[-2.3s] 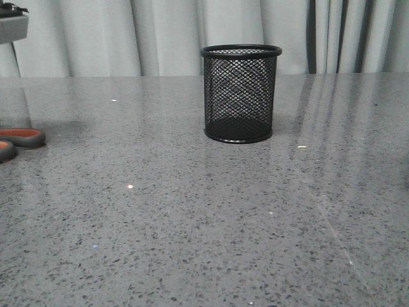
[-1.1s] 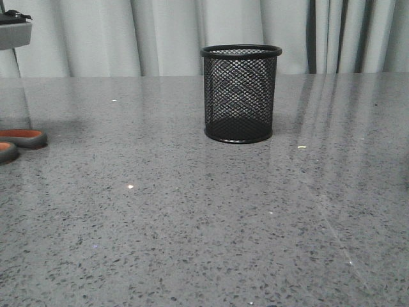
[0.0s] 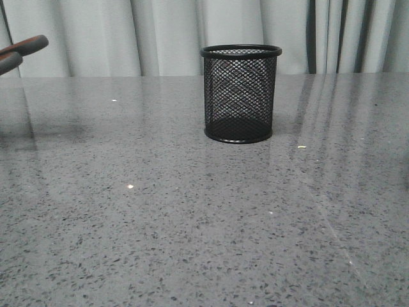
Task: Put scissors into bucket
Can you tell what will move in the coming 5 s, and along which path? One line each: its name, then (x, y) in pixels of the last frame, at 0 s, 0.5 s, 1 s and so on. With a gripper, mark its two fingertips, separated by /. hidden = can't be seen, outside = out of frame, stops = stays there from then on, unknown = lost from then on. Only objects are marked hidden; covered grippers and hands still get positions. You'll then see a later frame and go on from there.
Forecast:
grey and orange scissors: (14, 54) (17, 49) (23, 14) hidden hidden hidden hidden hidden hidden (242, 9) (248, 16)
robot's left gripper: outside outside (8, 14)/outside outside outside outside outside outside outside stops

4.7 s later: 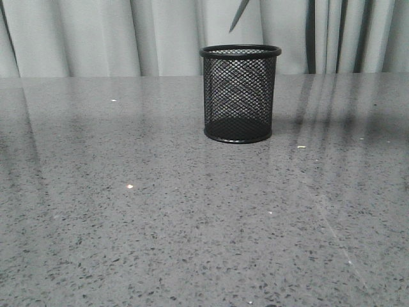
grey and orange scissors: (242, 9) (253, 21) (260, 30) (268, 41) stops

